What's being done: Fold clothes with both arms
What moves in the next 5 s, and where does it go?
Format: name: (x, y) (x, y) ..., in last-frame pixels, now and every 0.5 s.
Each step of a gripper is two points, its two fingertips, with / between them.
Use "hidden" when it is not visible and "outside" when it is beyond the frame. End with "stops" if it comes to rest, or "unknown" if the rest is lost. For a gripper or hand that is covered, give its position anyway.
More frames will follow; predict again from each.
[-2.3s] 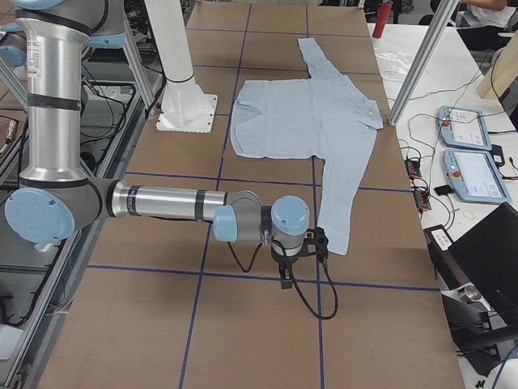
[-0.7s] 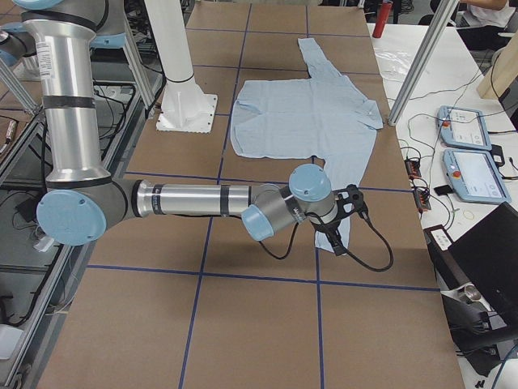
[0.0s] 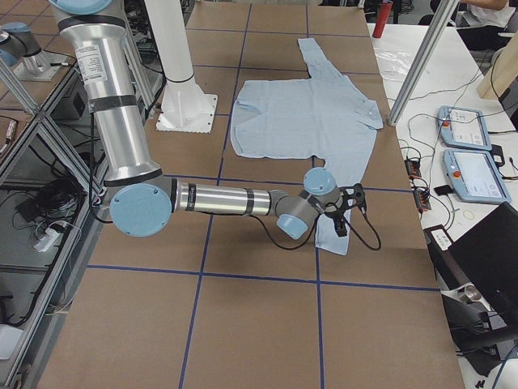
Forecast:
light blue long-sleeved shirt: (312, 130) (312, 130) (312, 130) (312, 130) (312, 130) (311, 125) (310, 121) (308, 117) (306, 115) stops
robot's right gripper: (340, 209)/(344, 231) (328, 226)/(328, 245) (322, 233)/(321, 250) (321, 234)/(321, 249) (323, 236)/(323, 237) (340, 204)/(340, 204) (354, 139)/(354, 139) (332, 100)/(333, 100) (314, 87)/(314, 87) (311, 83)/(312, 87) (312, 75)/(314, 88)

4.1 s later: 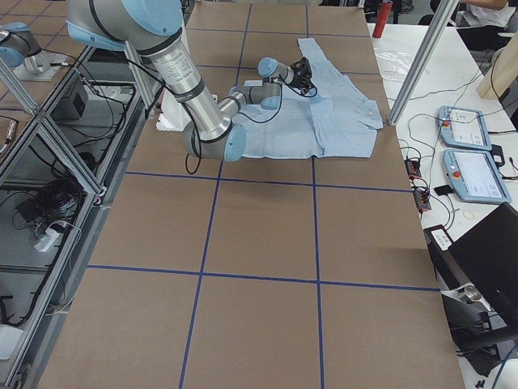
robot's left gripper: outside outside outside outside (304, 9)/(301, 15) (304, 24)/(304, 29) (303, 32)/(302, 37) (300, 37)/(299, 42) (299, 38)/(298, 43) stops
robot's right gripper: (312, 87)/(312, 87) (311, 80)/(312, 87) (315, 77)/(317, 90) (339, 97)/(340, 112) (352, 124)/(357, 142) (350, 141)/(355, 161) stops

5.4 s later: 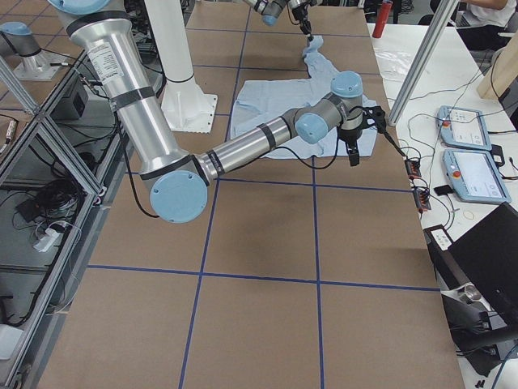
robot's left gripper: (310, 41)/(310, 41) (329, 55)/(329, 55) (327, 79)/(327, 79) (319, 99)/(319, 99) (307, 114)/(307, 114) (303, 114)/(300, 118) (293, 94)/(289, 101) (274, 77)/(271, 83) (252, 77)/(250, 85) (246, 81)/(245, 86) (247, 83)/(247, 84)
robot's right gripper: (348, 144)/(353, 165) (348, 144)/(353, 165) (348, 145)/(353, 165) (348, 146)/(353, 166) (348, 146)/(353, 166) (347, 143)/(351, 163) (323, 128)/(323, 147) (277, 126)/(274, 144) (263, 128)/(259, 145) stops

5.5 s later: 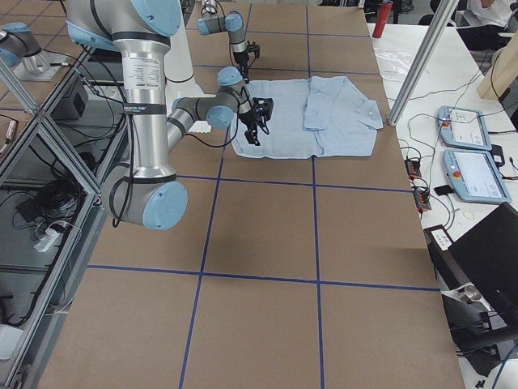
light blue long-sleeved shirt: (305, 119) (305, 119) (305, 119) (305, 119) (305, 118) (305, 118) (305, 118) (295, 115) (275, 108) (276, 110) (284, 113)
robot's left gripper: (248, 83)/(247, 84) (247, 83)/(247, 83) (247, 82)/(247, 82) (249, 80)/(249, 80) (249, 79)/(249, 79) (249, 79)/(249, 79) (249, 79)/(249, 79) (242, 66)/(242, 66) (223, 41)/(223, 41) (233, 52)/(233, 52) (267, 58)/(267, 58)
robot's right gripper: (262, 128)/(259, 145) (262, 130)/(258, 147) (256, 142)/(251, 158) (249, 146)/(245, 158) (248, 148)/(245, 158) (245, 151)/(243, 159) (243, 156)/(243, 156) (232, 140)/(232, 140) (205, 106)/(205, 106) (223, 104)/(223, 104) (260, 98)/(260, 98)

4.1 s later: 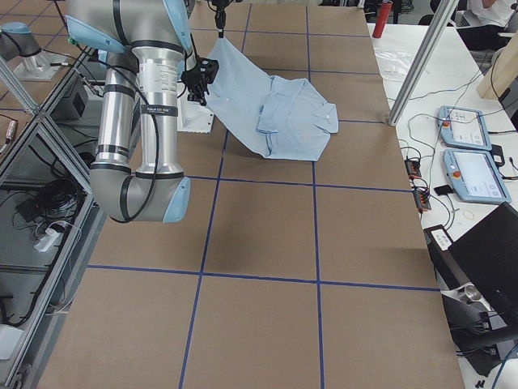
light blue long-sleeved shirt: (270, 107) (278, 111) (286, 114) (293, 118) stops
robot's left gripper: (222, 39)/(222, 39) (241, 55)/(241, 55) (275, 56)/(275, 56) (296, 56)/(296, 56) (309, 77)/(309, 77) (313, 78)/(313, 78) (315, 76)/(315, 76) (314, 73)/(314, 75) (301, 64)/(300, 73) (280, 73)/(279, 80) (271, 80)/(269, 85)
robot's right gripper: (205, 105)/(205, 105) (232, 103)/(232, 103) (269, 97)/(269, 98) (297, 107)/(297, 107) (309, 134)/(309, 134) (314, 139)/(314, 139) (317, 143)/(317, 143) (318, 145)/(316, 150) (317, 135)/(313, 149) stops

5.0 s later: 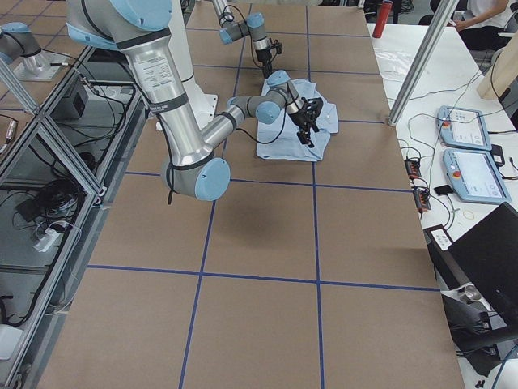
light blue long-sleeved shirt: (295, 120) (296, 113) (297, 106) (300, 100) (308, 99) (315, 97) (323, 96) stops
robot's left gripper: (271, 79)/(269, 85) (265, 84)/(265, 85) (273, 76)/(273, 76) (307, 61)/(307, 61) (346, 64)/(346, 64) (361, 68)/(361, 69) (359, 52)/(356, 61) (351, 44)/(347, 54) (348, 44)/(344, 54) (345, 42)/(340, 52) (344, 42)/(340, 51)
robot's right gripper: (317, 133)/(313, 147) (317, 133)/(312, 147) (316, 133)/(311, 148) (314, 132)/(309, 146) (312, 127)/(308, 141) (309, 121)/(305, 136) (309, 110)/(304, 124) (309, 96)/(303, 110) (303, 84)/(300, 94) (295, 84)/(297, 91) (287, 89)/(291, 93)

